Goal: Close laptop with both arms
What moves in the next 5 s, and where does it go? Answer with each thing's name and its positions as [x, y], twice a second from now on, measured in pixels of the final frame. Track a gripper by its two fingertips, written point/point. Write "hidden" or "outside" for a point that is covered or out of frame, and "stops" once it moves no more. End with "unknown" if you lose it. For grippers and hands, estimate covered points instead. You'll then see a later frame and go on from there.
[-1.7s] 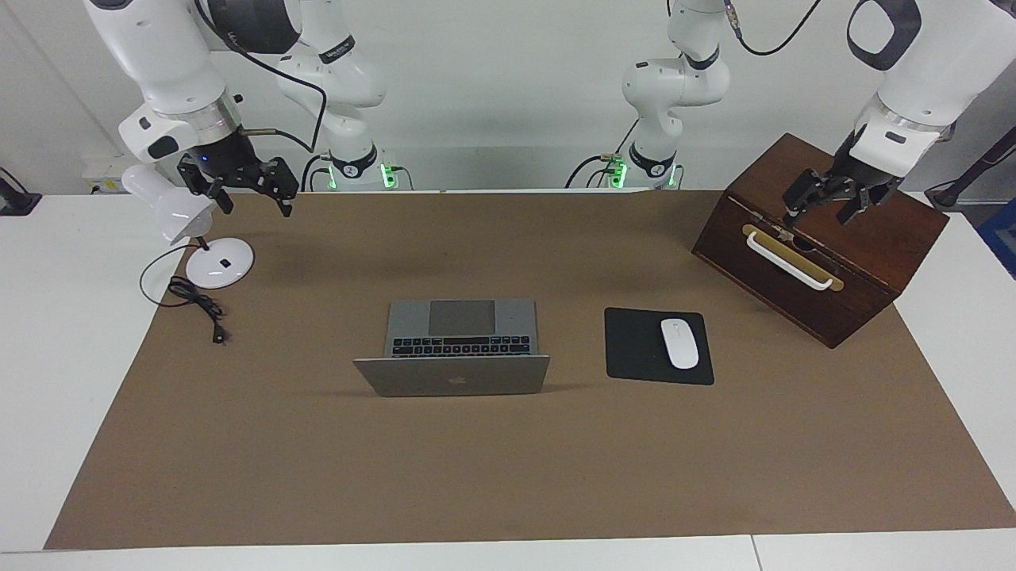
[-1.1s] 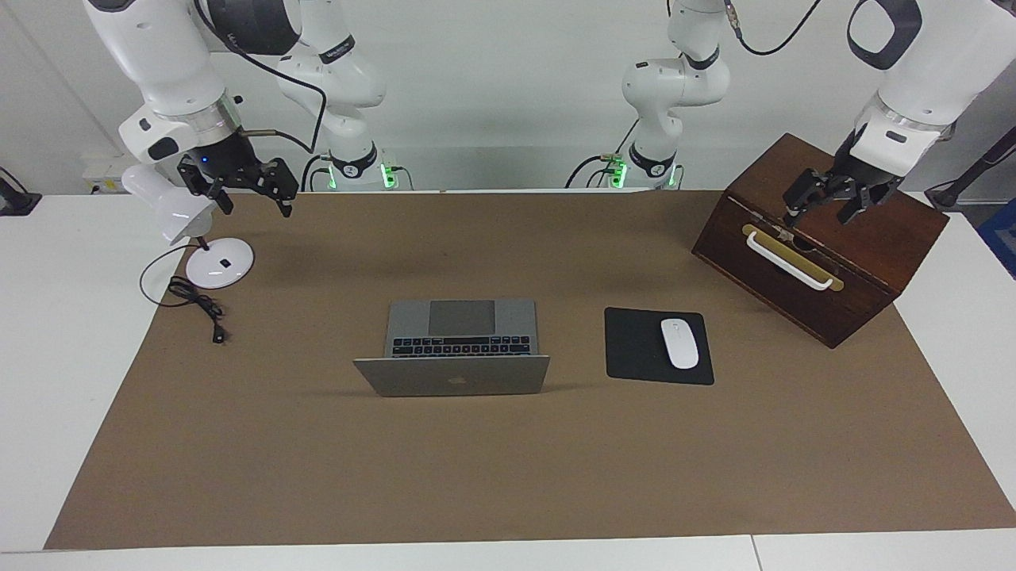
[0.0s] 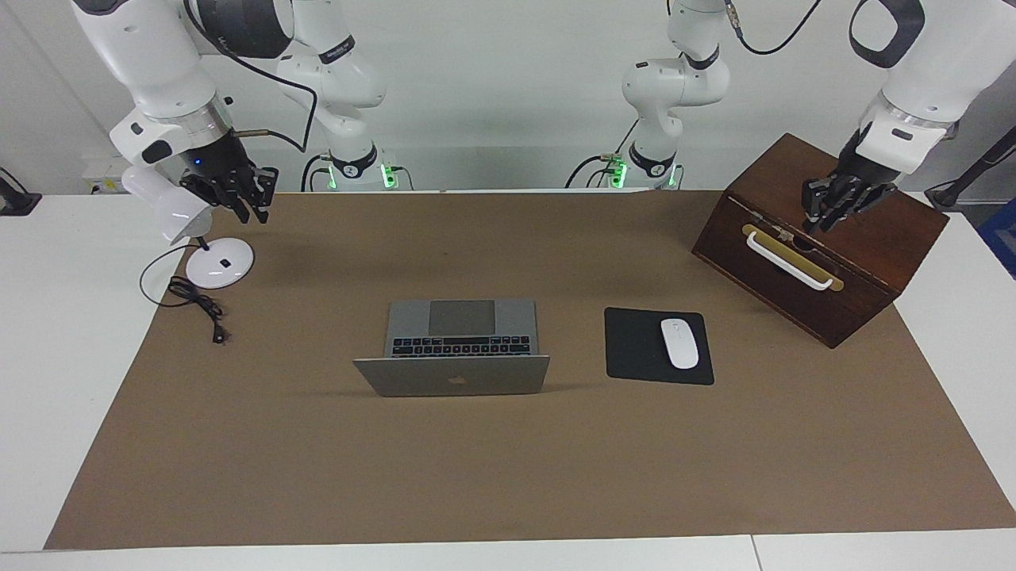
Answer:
robot's left gripper: [808, 228]/[827, 227] [816, 231]/[816, 231] [783, 240]/[783, 240] [726, 261]/[726, 261] [675, 265]/[675, 265] [622, 265]/[622, 265] [579, 279]/[579, 279] [556, 293]/[557, 293] [537, 300]/[537, 300] [530, 310]/[530, 311] [525, 313]/[526, 313]
robot's right gripper: [244, 219]/[266, 219] [240, 246]/[241, 246] [239, 264]/[239, 264] [228, 292]/[229, 292] [249, 334]/[250, 334] [306, 359]/[306, 359] [331, 359]/[331, 359] [353, 356]/[353, 357] [342, 358]/[343, 358] [316, 357]/[316, 357] [266, 394]/[267, 394]

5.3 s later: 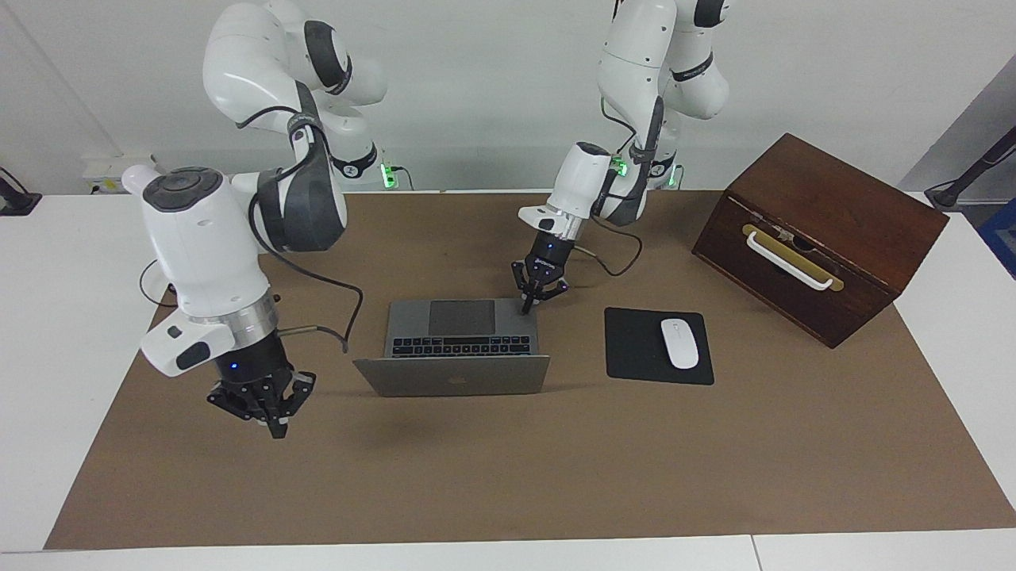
robot's right gripper: [276, 429]/[277, 429] [357, 443]/[357, 443] [433, 450]/[434, 450] [448, 447]/[449, 447] [471, 438]/[472, 437] [466, 424]/[467, 424] [469, 381]/[470, 381] [441, 325]/[441, 325] [442, 298]/[443, 298] stops

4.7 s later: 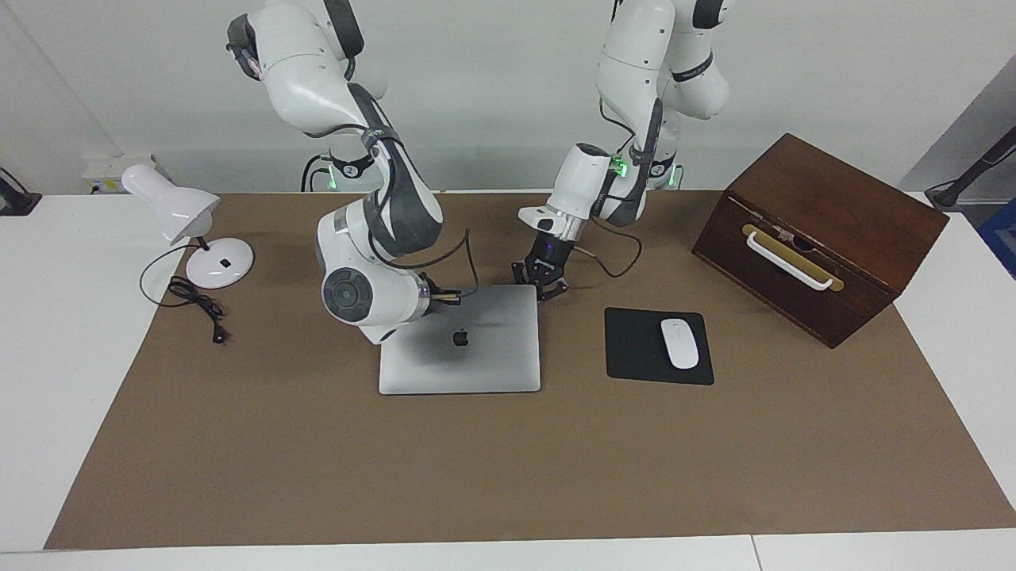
robot's left gripper: [525, 313]/[525, 314] [525, 314]/[525, 314] [525, 314]/[525, 314] [525, 314]/[526, 314] [525, 309]/[525, 310] [530, 295]/[530, 295] [548, 269]/[548, 269] [580, 255]/[580, 255] [649, 246]/[650, 246] [732, 235]/[732, 235] [754, 229]/[788, 232]
robot's right gripper: [443, 297]/[443, 297] [443, 295]/[443, 295] [428, 295]/[429, 295] [390, 290]/[390, 290] [317, 275]/[318, 275] [267, 262]/[285, 259] [222, 241]/[283, 236] [233, 211]/[290, 211] stops

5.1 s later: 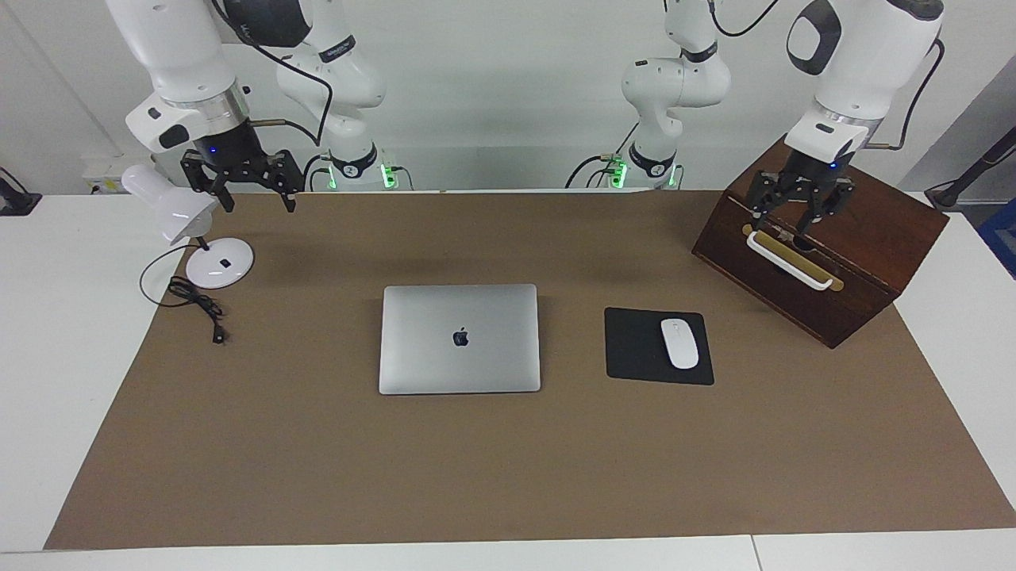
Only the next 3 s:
robot's left gripper: [758, 227]/[798, 230] [775, 219]/[827, 220] [799, 198]/[853, 198] [803, 204]/[856, 203] [797, 208]/[849, 207] stops

